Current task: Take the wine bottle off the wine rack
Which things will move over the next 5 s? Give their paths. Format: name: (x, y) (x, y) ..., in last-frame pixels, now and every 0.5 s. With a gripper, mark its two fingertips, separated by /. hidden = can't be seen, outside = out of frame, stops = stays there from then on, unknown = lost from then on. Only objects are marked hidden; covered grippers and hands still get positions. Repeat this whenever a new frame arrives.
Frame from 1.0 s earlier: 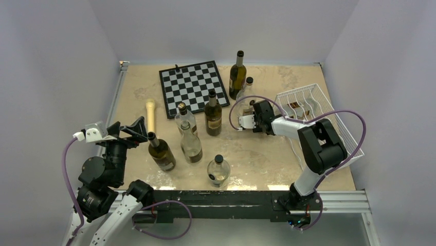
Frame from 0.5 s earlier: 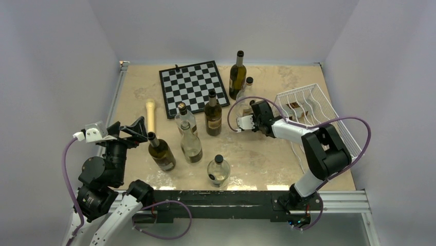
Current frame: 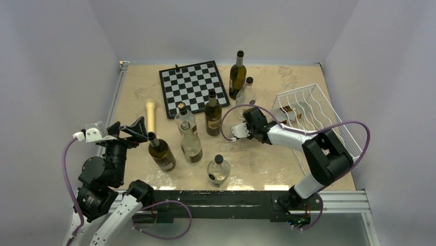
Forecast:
clear glass bottle with brown label: (285, 114) (281, 116) (276, 119) (273, 121) (268, 123) hidden hidden (241, 135) stops
robot's right gripper: (263, 124)/(262, 119) (262, 125)/(261, 119) (260, 128)/(259, 122) (256, 129)/(255, 123) (252, 129)/(252, 123) (252, 129)/(252, 123) (245, 125)/(247, 119) (236, 123)/(241, 118) (237, 122)/(242, 118) (231, 122)/(247, 110) (249, 117)/(269, 109)

